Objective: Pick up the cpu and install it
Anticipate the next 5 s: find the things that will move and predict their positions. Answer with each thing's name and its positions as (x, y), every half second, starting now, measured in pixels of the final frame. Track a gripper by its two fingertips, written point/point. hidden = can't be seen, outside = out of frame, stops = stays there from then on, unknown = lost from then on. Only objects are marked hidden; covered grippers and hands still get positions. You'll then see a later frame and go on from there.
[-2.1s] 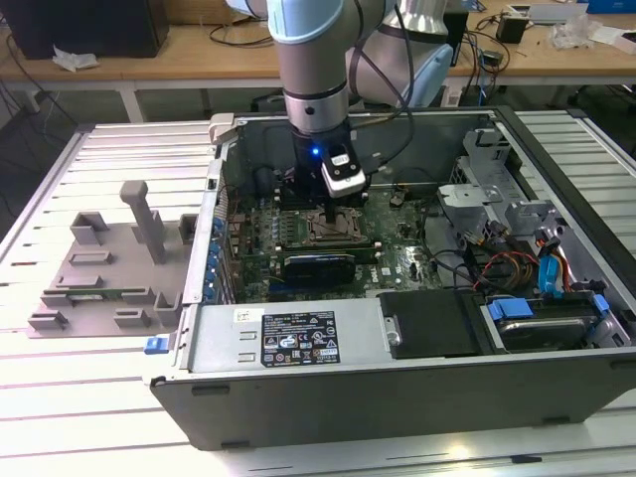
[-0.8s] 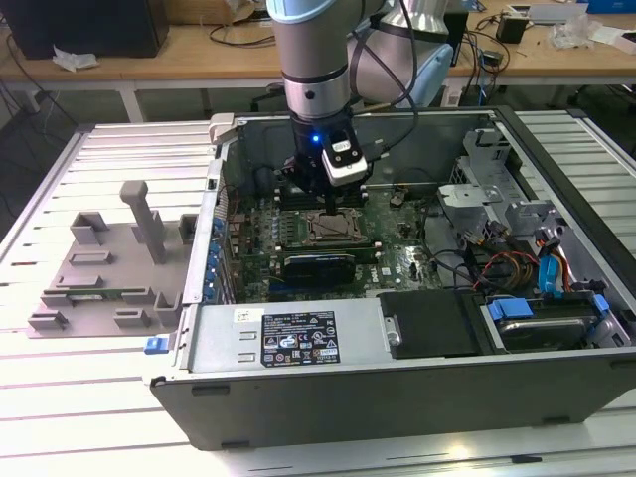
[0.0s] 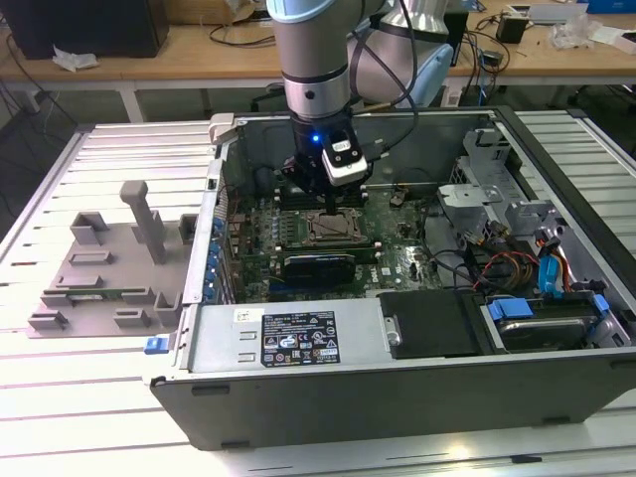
gripper: (333, 213)/(333, 213) (333, 212)/(333, 212) (335, 222)/(334, 222) (335, 225)/(335, 225) (337, 227)/(336, 226) (337, 227)/(336, 227) (337, 229)/(336, 229) (337, 234)/(337, 234) (336, 234)/(336, 234) (327, 235)/(327, 235) (327, 236)/(326, 236)

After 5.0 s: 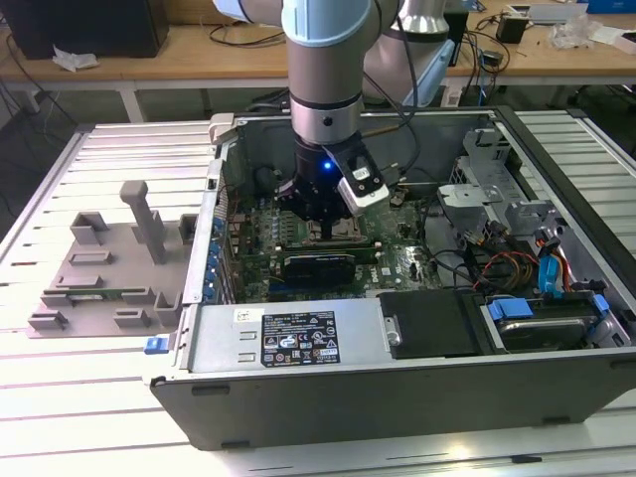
gripper: (327, 236)/(326, 236) (323, 237)/(323, 237) (323, 237)/(322, 237) (322, 238)/(321, 238) (318, 240)/(318, 240) (316, 240)/(316, 240) stops

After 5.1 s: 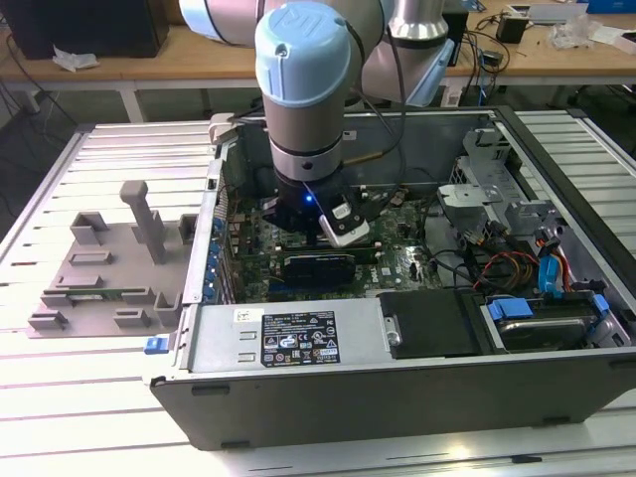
gripper: (312, 241)/(312, 241) (308, 241)/(308, 241) (306, 239)/(305, 239) (305, 238)/(305, 238) (306, 237)/(305, 237) (306, 236)/(305, 236) (306, 223)/(305, 223) (306, 216)/(305, 216) (313, 214)/(313, 214) (324, 214)/(323, 214) (326, 218)/(325, 218)

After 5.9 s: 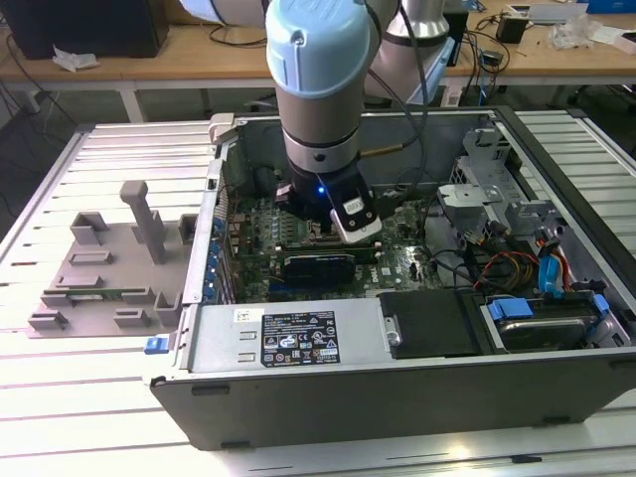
gripper: (327, 229)/(326, 229) (322, 234)/(322, 234) (312, 237)/(311, 237) (307, 238)/(307, 238) (307, 238)/(307, 238) (308, 240)/(307, 240) (308, 240)/(307, 240) (308, 241)/(307, 241) (308, 237)/(307, 236) stops

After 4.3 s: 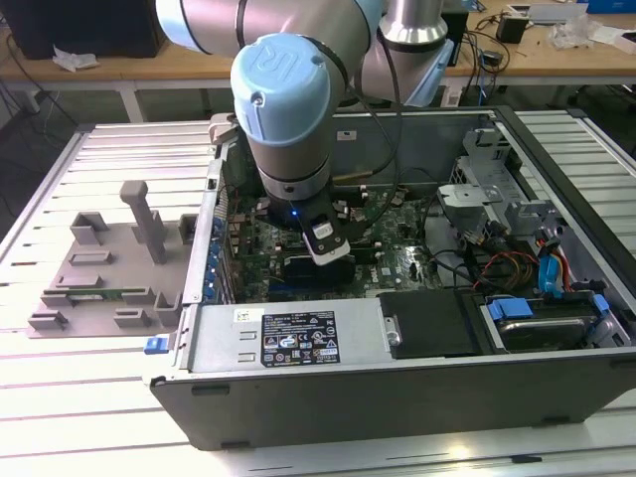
gripper: (308, 236)/(308, 236) (308, 235)/(307, 235) (308, 236)/(307, 236) (308, 237)/(307, 237) (308, 237)/(307, 237) (308, 236)/(307, 236) (308, 236)/(307, 236) (308, 236)/(307, 236) (308, 229)/(307, 229) (314, 229)/(313, 229) (324, 220)/(323, 220)

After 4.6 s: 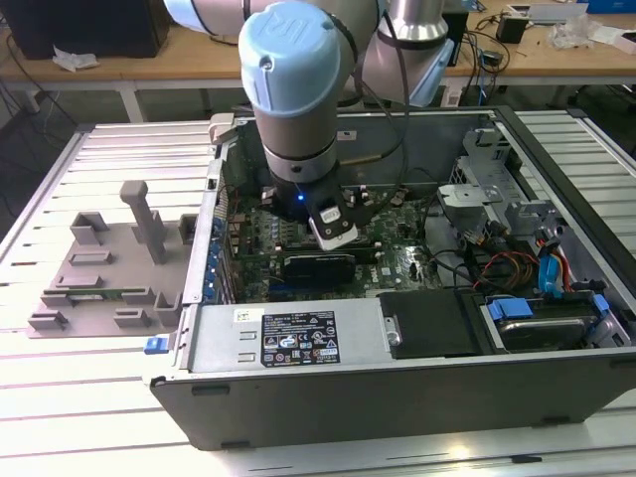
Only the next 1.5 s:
gripper: (316, 228)/(315, 228) (327, 220)/(327, 220) (336, 219)/(336, 219) (336, 219)/(336, 219)

